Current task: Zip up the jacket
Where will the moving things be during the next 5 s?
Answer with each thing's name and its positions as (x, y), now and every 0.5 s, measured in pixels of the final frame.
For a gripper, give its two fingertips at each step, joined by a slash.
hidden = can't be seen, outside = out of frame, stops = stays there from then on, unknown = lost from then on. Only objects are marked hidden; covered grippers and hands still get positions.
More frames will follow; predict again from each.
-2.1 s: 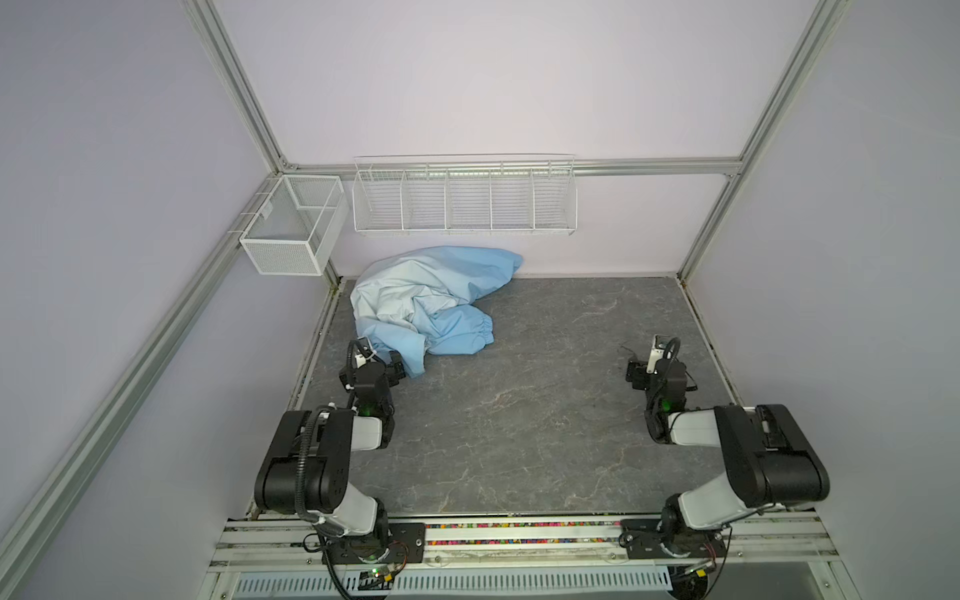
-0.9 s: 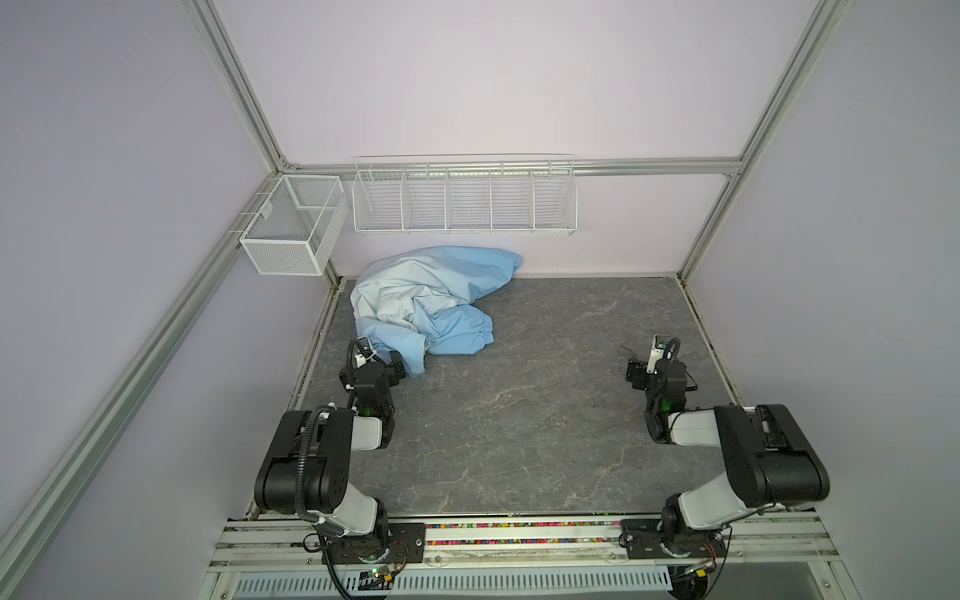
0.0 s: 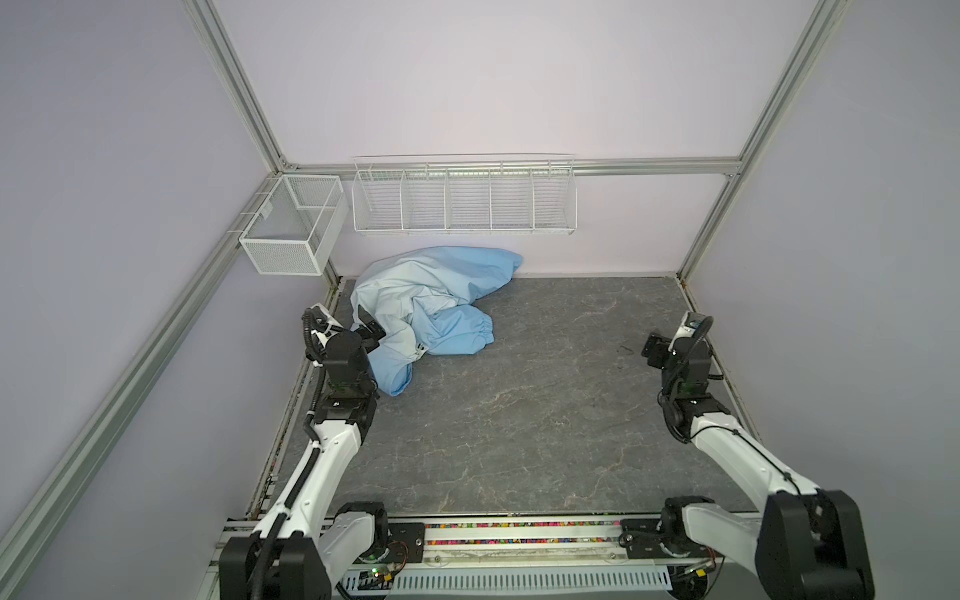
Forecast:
light blue and white jacket: (427, 304) (426, 304) (426, 304) (427, 303) (436, 304) (446, 304) (454, 312) (460, 316) (465, 316) (481, 310) (487, 320)
left gripper: (360, 309)/(384, 333) (370, 342)/(386, 361) (384, 369)/(401, 384) (388, 349)/(401, 363) (412, 315)/(420, 327) (441, 277)/(444, 287) (430, 277)/(432, 286) (419, 280)/(421, 289) (414, 279)/(416, 288) (427, 253)/(429, 260) (434, 234)/(436, 240)
right gripper: (643, 352)/(654, 334) (658, 352)/(674, 331) (603, 354)/(615, 337) (579, 353)/(589, 335) (536, 355)/(536, 336) (488, 359)/(477, 339) (461, 342)/(452, 325) (458, 316)/(454, 304) (466, 288)/(466, 281) (508, 266)/(509, 260) (563, 229)/(566, 222)

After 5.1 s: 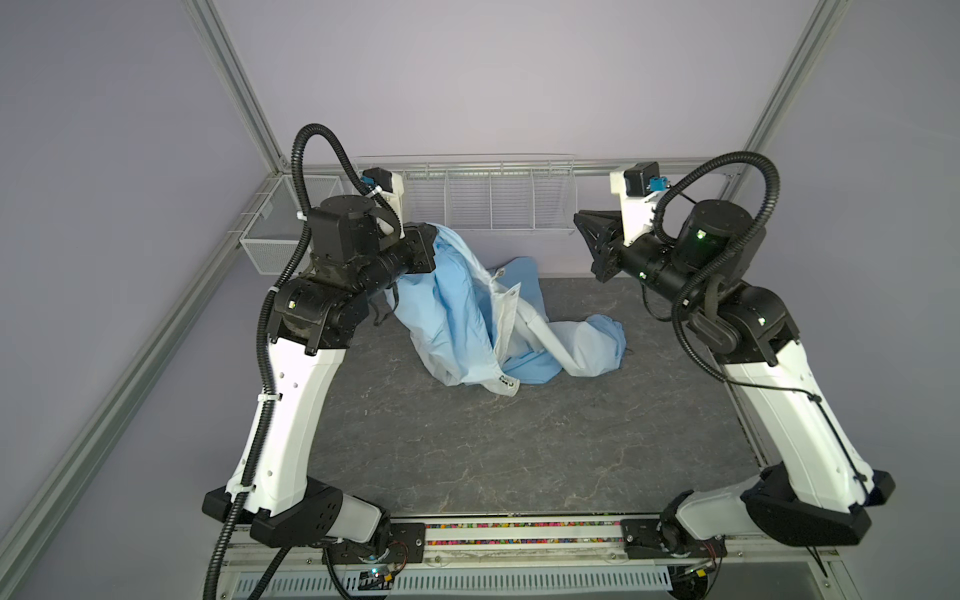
light blue and white jacket: (487, 322) (493, 337) (498, 352) (496, 352) (494, 351) (495, 349) (498, 343) (508, 337) (505, 344) (484, 354) (472, 359)
left gripper: (435, 231)/(437, 237) (409, 260)/(419, 279) (384, 289)/(401, 321) (417, 341)/(435, 362) (448, 382)/(463, 393) (451, 358)/(458, 365) (445, 310)/(448, 317) (461, 281)/(462, 286) (451, 280)/(452, 287) (434, 283)/(437, 290) (432, 279)/(435, 287)
right gripper: (574, 220)/(578, 213) (556, 275)/(555, 263) (537, 330)/(533, 313) (540, 351)/(538, 333) (545, 367)/(545, 350) (566, 341)/(568, 332) (599, 298)/(601, 292) (625, 271)/(627, 264) (614, 274)/(618, 259) (572, 328)/(563, 306) (513, 380)/(497, 361)

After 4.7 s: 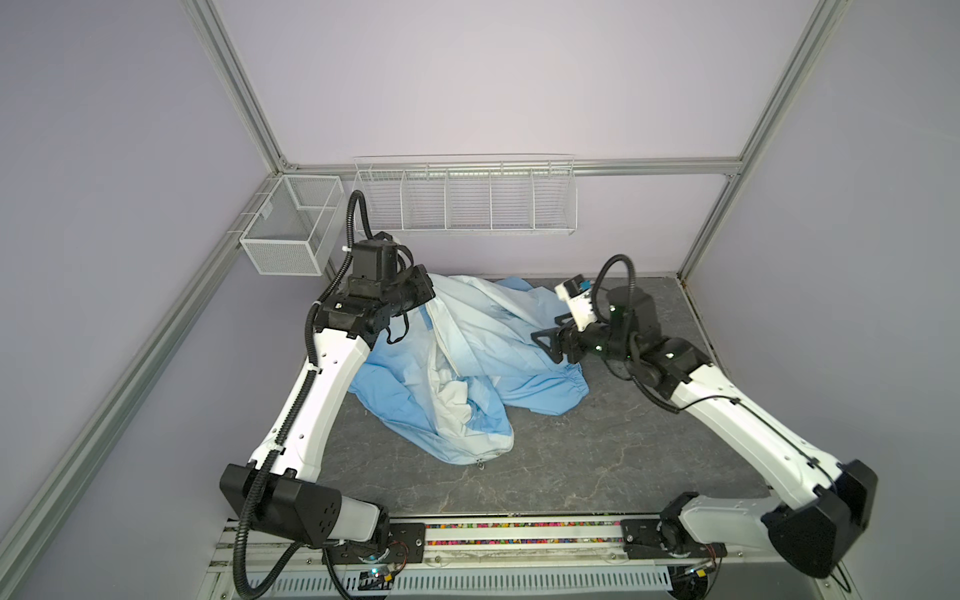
left gripper: (430, 282)/(434, 289) (434, 277)/(437, 285) (444, 264)/(446, 271) (454, 250)/(456, 256) (452, 268)/(454, 274) (442, 265)/(446, 272) (430, 265)/(437, 278) (417, 316)/(429, 335) (422, 381)/(438, 397) (434, 424)/(444, 435) (423, 428)/(429, 436)
right gripper: (552, 360)/(533, 336) (487, 393)/(474, 378) (511, 357)/(505, 346) (535, 321)/(535, 314) (520, 345)/(519, 339) (504, 363)/(495, 355) (519, 367)/(507, 353) (553, 378)/(549, 360) (567, 395)/(569, 376) (562, 401)/(565, 389) (578, 381)/(580, 373)

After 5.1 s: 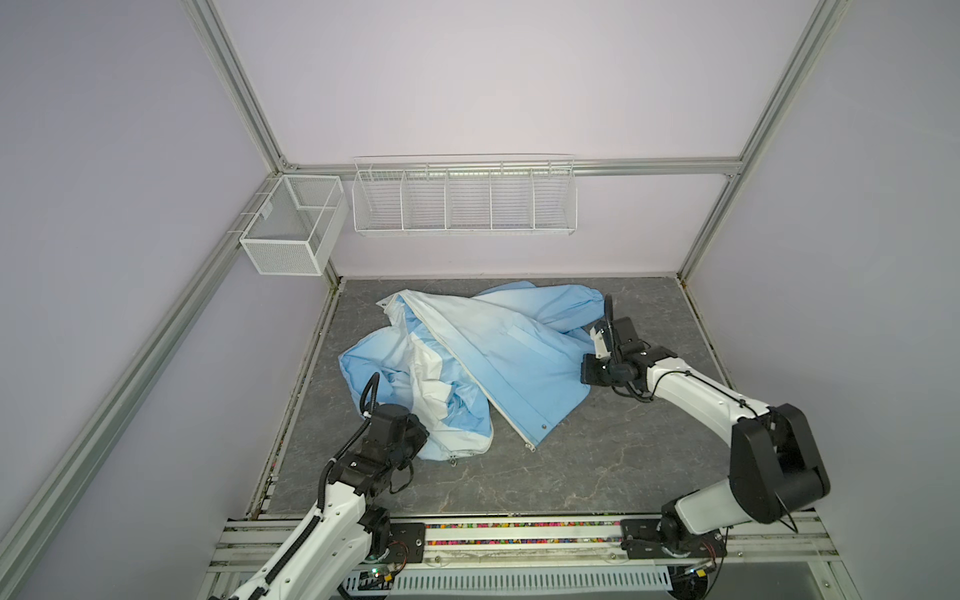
light blue and white jacket: (474, 364) (494, 351) (498, 346) (499, 344) (494, 343) (485, 347) (480, 348) (480, 348) (497, 342) (495, 349) (494, 352)
left gripper: (420, 429)/(426, 436) (414, 390)/(420, 397) (413, 348)/(417, 355) (408, 317)/(413, 325) (400, 322)/(409, 335) (397, 373)/(412, 391) (414, 429)/(429, 444) (423, 420)/(430, 429) (413, 366)/(417, 374) (386, 336)/(390, 343) (376, 339)/(380, 345)
right gripper: (582, 376)/(583, 369) (614, 345)/(617, 336) (591, 343)/(594, 325) (530, 398)/(522, 378) (522, 408)/(516, 390) (522, 408)/(516, 390) (522, 408)/(516, 390) (522, 408)/(516, 390) (537, 402)/(533, 384) (549, 399)/(546, 381) (562, 385)/(561, 366)

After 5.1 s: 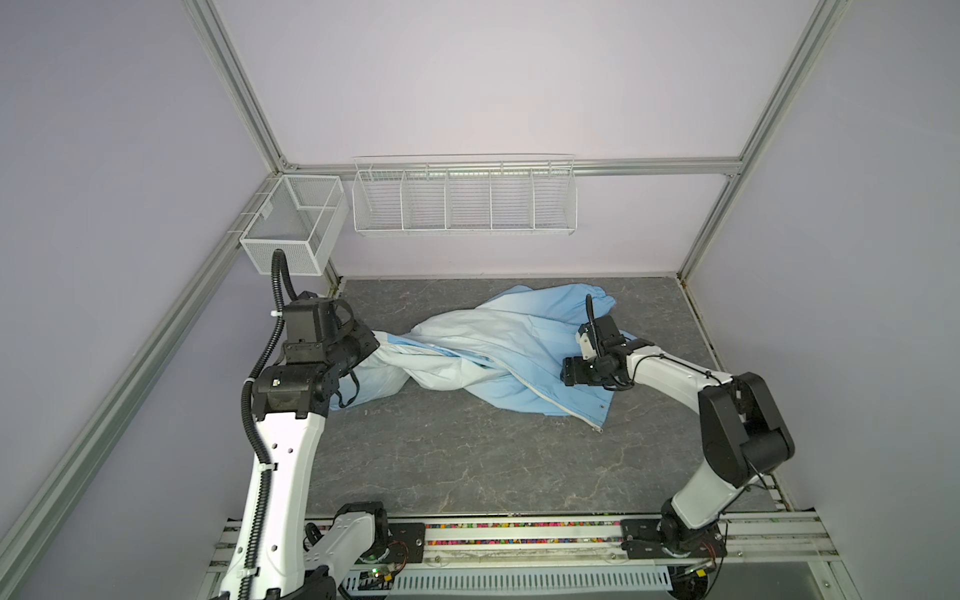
left gripper: (374, 339)/(378, 345) (376, 345)/(381, 351) (373, 350)/(378, 356) (366, 360)/(370, 366) stops
right gripper: (564, 382)/(564, 363) (595, 370)/(600, 354) (605, 363)/(610, 355) (627, 309)/(635, 298) (608, 350)/(623, 334) (587, 385)/(598, 372) (596, 330)/(600, 324) (605, 308)/(614, 296) (579, 334)/(589, 317) (540, 364)/(543, 345) (517, 354)/(520, 335)

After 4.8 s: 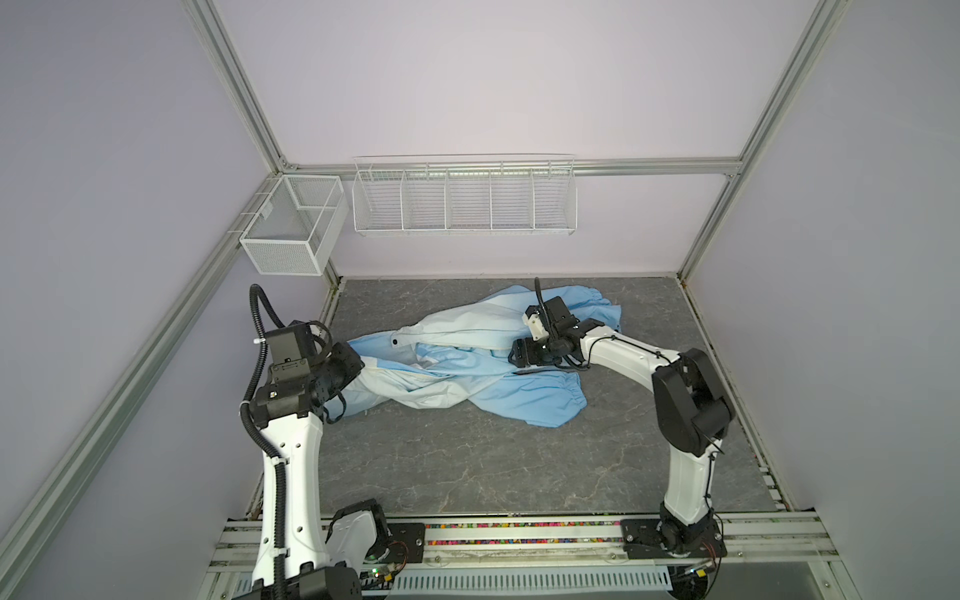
left gripper: (360, 360)/(363, 366) (372, 371)/(375, 377) (376, 368)/(378, 374) (377, 363)/(379, 369) (378, 366)/(379, 372) (375, 355)/(376, 361) (364, 308)/(366, 314) (357, 273)/(359, 279) (355, 255)/(358, 261) (355, 280)/(358, 288) (354, 280)/(357, 288)
right gripper: (511, 363)/(514, 343) (525, 340)/(529, 323) (509, 340)/(518, 322) (495, 346)/(503, 334) (491, 320)/(496, 314) (490, 298)/(493, 292) (506, 299)/(509, 291) (531, 290)/(535, 283) (557, 279)/(561, 273) (555, 324)/(558, 308) (547, 390)/(534, 375)

